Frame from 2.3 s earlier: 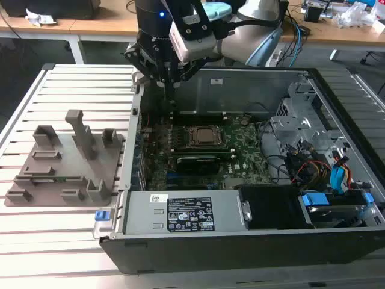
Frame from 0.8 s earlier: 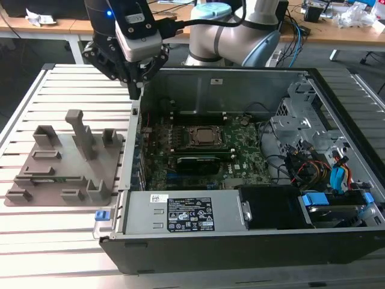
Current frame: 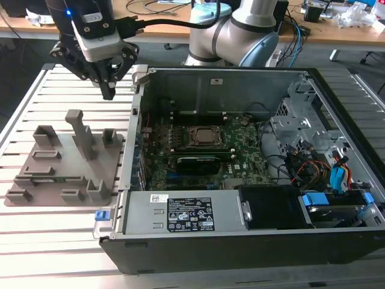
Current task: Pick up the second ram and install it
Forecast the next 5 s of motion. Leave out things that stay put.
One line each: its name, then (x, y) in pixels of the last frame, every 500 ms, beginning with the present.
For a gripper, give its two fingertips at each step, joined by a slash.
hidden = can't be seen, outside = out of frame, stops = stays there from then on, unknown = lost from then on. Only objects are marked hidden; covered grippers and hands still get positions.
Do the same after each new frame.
robot gripper: (106, 99)/(111, 99) (93, 99)/(97, 99) (74, 100)/(79, 99) (61, 100)/(65, 99) (51, 100)/(55, 99) (36, 100)/(40, 100) (22, 101)/(26, 100) (16, 101)/(20, 100) stops

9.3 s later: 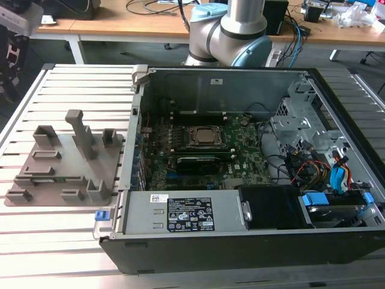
robot gripper: (14, 102)/(17, 99) (14, 102)/(17, 99) (13, 102)/(16, 99) (13, 103)/(16, 99) (9, 106)/(18, 96) (8, 107)/(19, 96) (9, 110)/(21, 99) (12, 114)/(23, 102) (14, 117)/(25, 105) (15, 119)/(26, 108) (16, 121)/(28, 110)

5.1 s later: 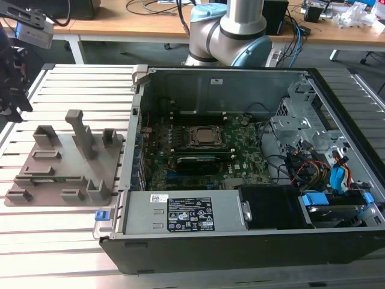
robot gripper: (17, 122)/(28, 111) (19, 124)/(30, 113) (20, 126)/(31, 115) (21, 128)/(32, 117) (23, 131)/(34, 119) (24, 133)/(35, 122) (25, 135)/(36, 124) (26, 137)/(37, 126) (28, 139)/(39, 128) (30, 141)/(40, 131) (31, 145)/(41, 133)

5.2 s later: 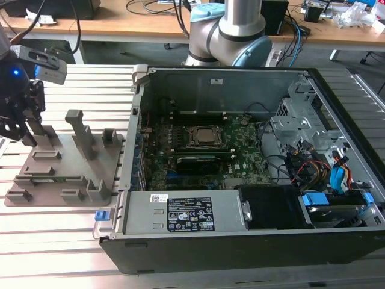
robot gripper: (31, 146)/(42, 134) (31, 152)/(41, 140) (32, 156)/(41, 144) (34, 159)/(43, 147) (35, 162)/(44, 150) (37, 165)/(45, 153) (39, 168)/(47, 156) (41, 172)/(49, 160) (43, 178)/(51, 166) (45, 182)/(53, 171) (46, 184)/(54, 173)

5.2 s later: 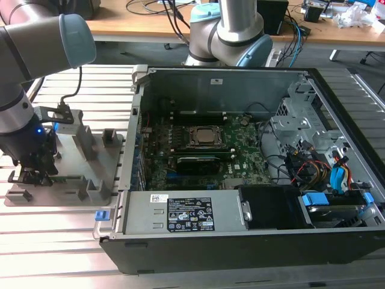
green RAM stick: (49, 179) (50, 179) (50, 178) (49, 178) (49, 177) (49, 177) (48, 175) (46, 173) (44, 169) (43, 166) (41, 163)
robot gripper: (47, 185)/(55, 174) (48, 183)/(53, 176) (49, 181)/(52, 177) (49, 181)/(51, 177) (49, 180)/(51, 176) (48, 180)/(51, 176) (47, 178)/(50, 174) (45, 176)/(48, 172) (43, 172)/(46, 168) (41, 169)/(44, 165) (39, 166)/(42, 162)

